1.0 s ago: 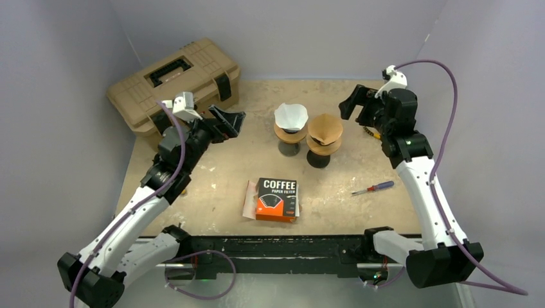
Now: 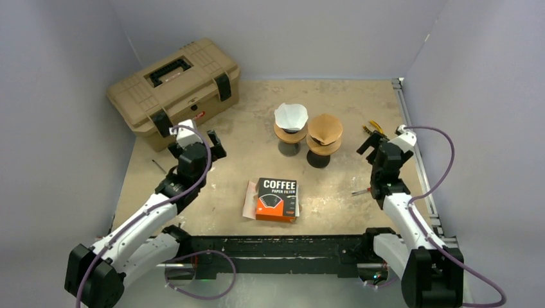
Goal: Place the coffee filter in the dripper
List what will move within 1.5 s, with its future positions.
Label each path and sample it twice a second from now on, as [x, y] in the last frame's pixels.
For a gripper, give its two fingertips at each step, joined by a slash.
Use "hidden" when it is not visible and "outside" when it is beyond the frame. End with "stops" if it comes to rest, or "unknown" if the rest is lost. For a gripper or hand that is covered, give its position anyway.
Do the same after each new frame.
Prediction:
robot's left gripper: [192, 147]/[218, 139] [183, 153]/[209, 149] [173, 156]/[198, 151] [173, 148]/[198, 143]
robot's right gripper: [367, 141]/[388, 154] [366, 144]/[388, 154] [358, 142]/[381, 148] [356, 128]/[379, 131]

